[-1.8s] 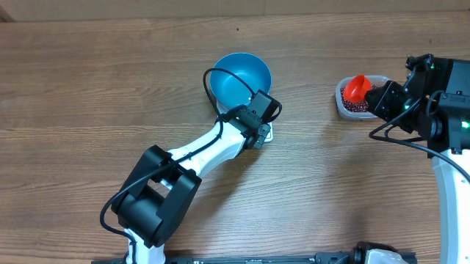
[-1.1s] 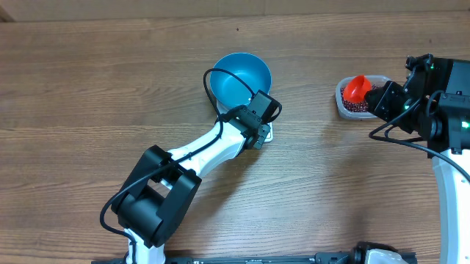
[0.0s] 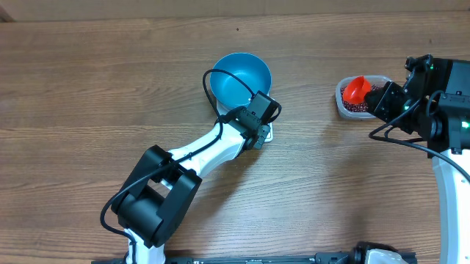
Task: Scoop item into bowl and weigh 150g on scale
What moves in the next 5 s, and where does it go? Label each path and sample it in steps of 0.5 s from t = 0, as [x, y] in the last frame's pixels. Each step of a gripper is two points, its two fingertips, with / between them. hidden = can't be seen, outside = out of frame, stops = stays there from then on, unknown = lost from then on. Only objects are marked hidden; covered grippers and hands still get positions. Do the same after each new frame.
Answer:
robot's left gripper: [249, 126]/[250, 126] [250, 126]/[250, 126] [252, 118]/[253, 119] [236, 97]/[264, 111] [195, 104]/[223, 120] [197, 104]/[227, 126] [202, 115]/[226, 142] [196, 109]/[223, 134] [196, 110]/[223, 134] [196, 116]/[223, 138] [193, 118]/[221, 140]

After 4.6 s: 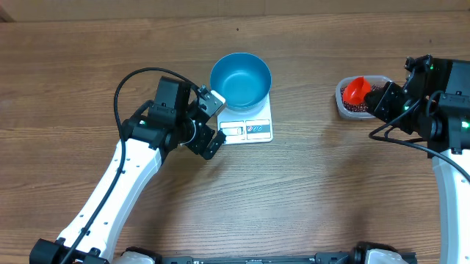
red measuring scoop: [361, 92] [361, 92] [361, 91] [361, 90] [372, 77] [390, 68] [391, 76] [386, 85] [380, 94] [372, 99] [380, 93]
robot's right gripper: [368, 97]/[368, 97] [368, 97]/[368, 97] [368, 98]/[368, 98] [368, 99]/[368, 99] [381, 80]/[381, 80] [394, 73]/[394, 73] [405, 76]/[406, 76] [396, 86]/[396, 86] [387, 94]/[387, 94] [376, 98]/[376, 98] [402, 98]/[402, 98]

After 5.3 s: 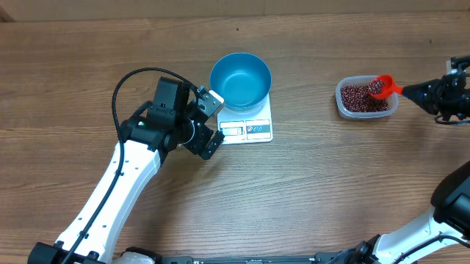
red measuring scoop: [386, 87] [342, 82] [278, 84] [258, 76] [256, 72] [265, 62] [322, 60] [378, 57] [381, 87] [381, 92] [379, 95]
robot's right gripper: [405, 92]/[405, 92] [360, 86]/[360, 86] [297, 82]/[297, 82] [271, 70]/[271, 70] [264, 74]/[264, 74] [259, 69]/[259, 69] [271, 67]/[271, 67] [386, 63]/[386, 63] [388, 83]/[388, 83] [375, 96]/[375, 96] [375, 99]/[375, 99]

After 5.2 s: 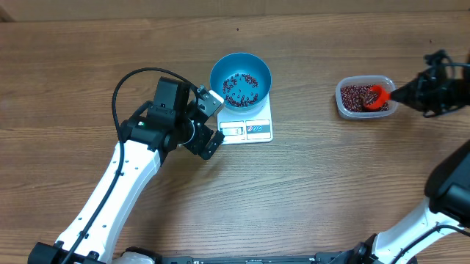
red measuring scoop: [378, 97] [382, 91] [375, 82] [334, 78] [286, 75] [263, 69] [258, 59] [258, 50] [306, 52] [377, 63] [382, 84]
robot's right gripper: [395, 96]/[395, 96] [408, 93]/[408, 93] [402, 89]/[402, 89] [353, 80]/[353, 80] [300, 74]/[300, 74] [274, 68]/[274, 68] [268, 58]/[268, 58] [262, 62]/[262, 62] [311, 49]/[311, 49] [407, 76]/[407, 76] [394, 86]/[394, 86]

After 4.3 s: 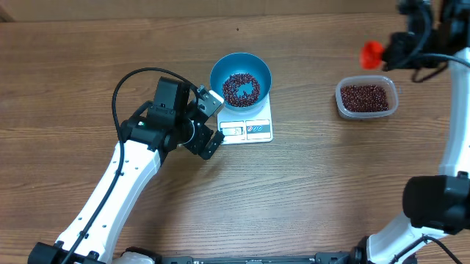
red measuring scoop: [375, 55] [380, 76] [385, 97] [376, 101] [372, 101] [364, 97] [341, 89] [319, 82] [294, 75] [267, 70] [261, 58]
robot's right gripper: [387, 58]/[387, 58] [402, 86]/[402, 86] [394, 92]/[394, 92] [371, 99]/[371, 99] [383, 99]/[383, 99] [393, 99]/[393, 99] [399, 96]/[399, 96] [354, 86]/[354, 86] [293, 67]/[293, 67] [270, 68]/[270, 68] [266, 66]/[266, 66]

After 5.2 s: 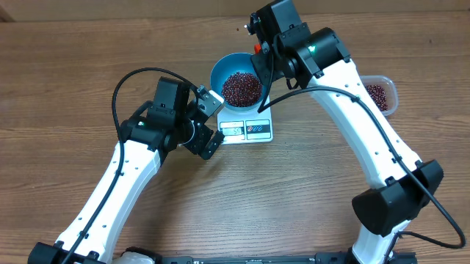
red measuring scoop: [261, 52] [256, 62] [341, 49] [390, 81] [372, 93] [362, 98] [361, 97] [368, 92] [366, 86] [317, 80] [269, 79]
robot's right gripper: [267, 62]/[267, 62] [260, 68]/[260, 68] [350, 55]/[350, 55] [396, 81]/[396, 81] [377, 92]/[377, 92] [369, 98]/[370, 98] [380, 98]/[380, 98] [402, 96]/[402, 96] [394, 93]/[394, 93] [332, 86]/[332, 86] [279, 73]/[279, 73]

